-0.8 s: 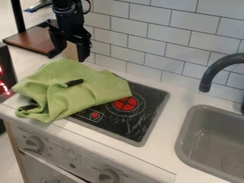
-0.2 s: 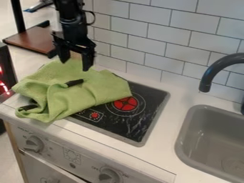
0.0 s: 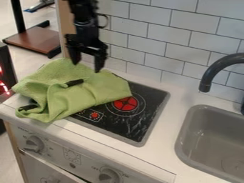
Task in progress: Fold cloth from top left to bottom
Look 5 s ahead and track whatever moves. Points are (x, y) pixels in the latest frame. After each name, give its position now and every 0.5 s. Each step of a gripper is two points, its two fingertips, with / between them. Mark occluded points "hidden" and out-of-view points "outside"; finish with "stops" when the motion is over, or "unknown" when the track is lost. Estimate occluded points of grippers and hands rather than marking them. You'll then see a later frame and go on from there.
green cloth: (69, 89) (69, 89) (69, 89) (69, 89) (69, 88) (71, 87) (70, 86) (65, 89) (60, 91) (57, 94) (57, 94)
black robot gripper: (75, 65)/(97, 73) (101, 72)/(124, 79) (112, 78)/(134, 84) (117, 82)/(130, 86) (121, 85)/(127, 87) (123, 75)/(129, 77) (117, 70)/(122, 72) (97, 71)/(104, 73) (76, 79)/(83, 81) (57, 94)/(65, 97) (55, 90)/(70, 97)

